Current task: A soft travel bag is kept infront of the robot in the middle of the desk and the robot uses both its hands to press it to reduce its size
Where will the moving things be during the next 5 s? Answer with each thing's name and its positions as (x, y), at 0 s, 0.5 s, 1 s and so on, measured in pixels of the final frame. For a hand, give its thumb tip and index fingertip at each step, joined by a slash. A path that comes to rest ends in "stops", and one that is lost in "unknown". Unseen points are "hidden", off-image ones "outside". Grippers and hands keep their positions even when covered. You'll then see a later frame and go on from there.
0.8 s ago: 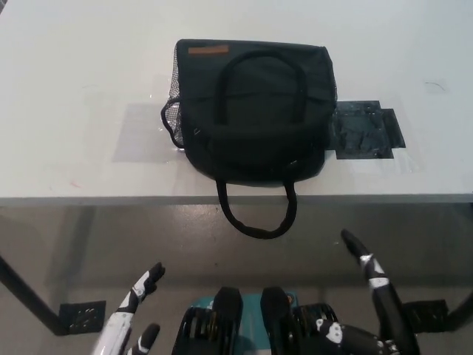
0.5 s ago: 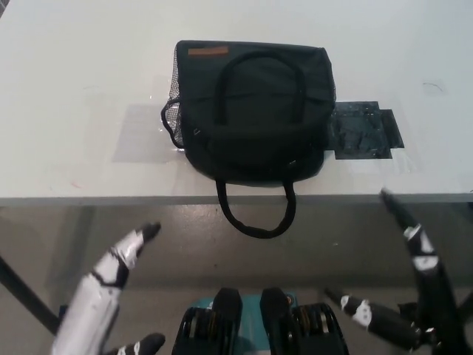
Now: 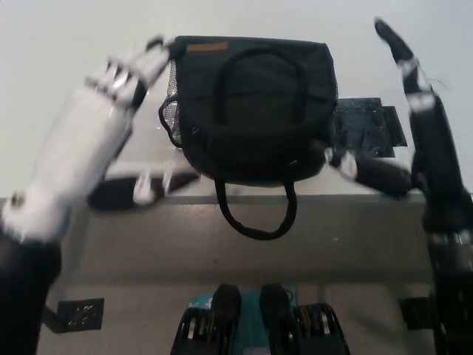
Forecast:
black soft travel bag: (253, 112) (253, 110) (252, 109) (248, 111) (247, 125) (251, 144) (251, 149) (253, 144) (251, 140) stops
left robot hand: (198, 176)/(181, 45) (243, 61)/(223, 13) (269, 53)/(246, 21) (269, 93)/(239, 49) (267, 127)/(233, 86) (271, 157)/(236, 119) (268, 158)/(236, 121) (265, 130)/(239, 91) (266, 93)/(244, 44) (230, 121)/(213, 56) (151, 254)/(150, 177)
right robot hand: (313, 145)/(378, 21) (285, 68)/(341, 6) (264, 58)/(312, 0) (249, 85)/(284, 20) (244, 119)/(271, 66) (248, 151)/(276, 109) (250, 153)/(279, 113) (250, 146)/(288, 92) (277, 89)/(335, 35) (317, 94)/(389, 21) (355, 211)/(425, 114)

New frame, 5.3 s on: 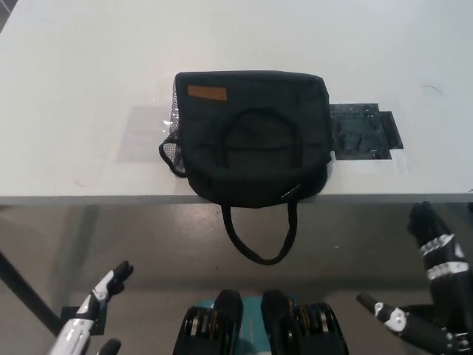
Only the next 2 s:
left robot hand: (116, 342)/(131, 268) (127, 341)/(141, 297) (123, 354)/(133, 311) (121, 354)/(132, 305) (119, 354)/(132, 297)
right robot hand: (359, 297)/(421, 206) (334, 327)/(387, 252) (323, 339)/(373, 270) (322, 332)/(371, 262) (322, 328)/(371, 258)

